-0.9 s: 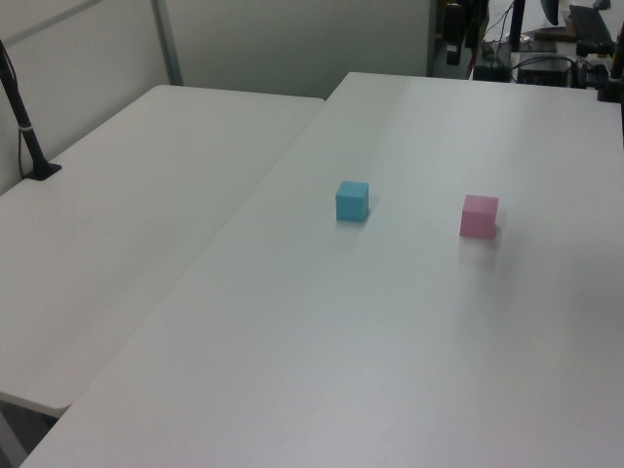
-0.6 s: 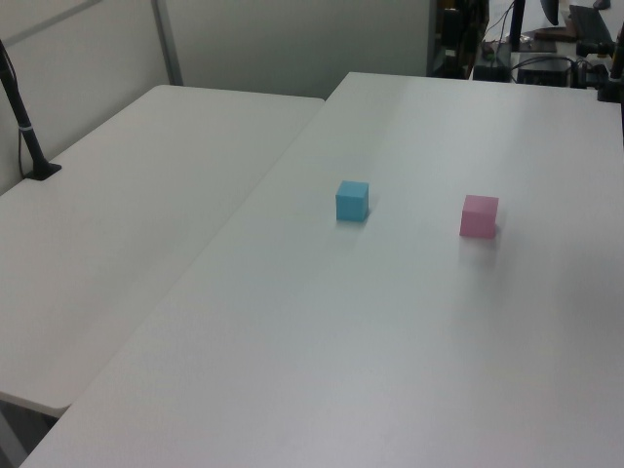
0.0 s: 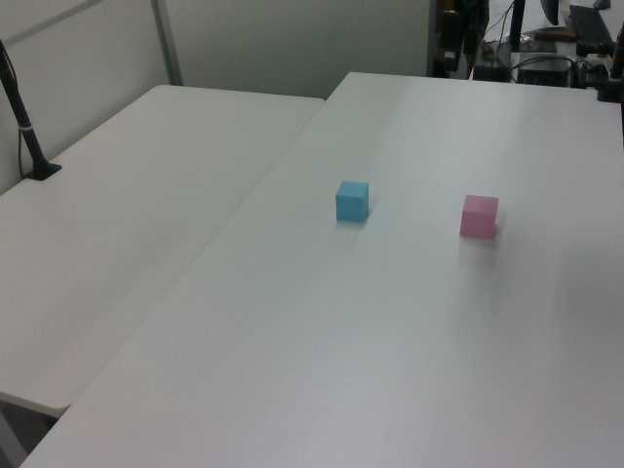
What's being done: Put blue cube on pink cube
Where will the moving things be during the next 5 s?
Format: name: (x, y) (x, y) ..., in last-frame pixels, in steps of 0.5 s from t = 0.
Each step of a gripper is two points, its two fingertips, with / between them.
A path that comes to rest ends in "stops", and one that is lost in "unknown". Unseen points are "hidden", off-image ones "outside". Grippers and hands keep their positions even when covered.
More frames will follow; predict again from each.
gripper: (469, 55)/(452, 72) (469, 55)/(452, 71) (469, 55)/(452, 71) (469, 55)/(452, 71) (470, 54)/(452, 70) (470, 54)/(452, 70) (469, 56)/(452, 72) (440, 91)/(426, 109) (401, 104)/(385, 121) (373, 148)/(359, 169) (363, 184)/(351, 207)

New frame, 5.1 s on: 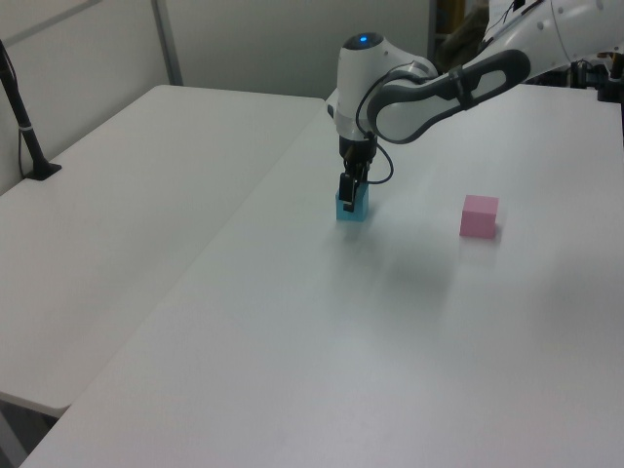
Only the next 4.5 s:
blue cube: (352, 201) (351, 201) (348, 135) (395, 119) (464, 148) (490, 177) (482, 186) (478, 191) stops
gripper: (362, 186)/(350, 210) (358, 194)/(351, 210) (355, 131)/(346, 146) (404, 109)/(396, 123) (472, 143)/(467, 159) (496, 171)/(493, 188) (485, 182)/(482, 199) (484, 181)/(479, 202) (482, 162)/(474, 187) (481, 65)/(469, 87)

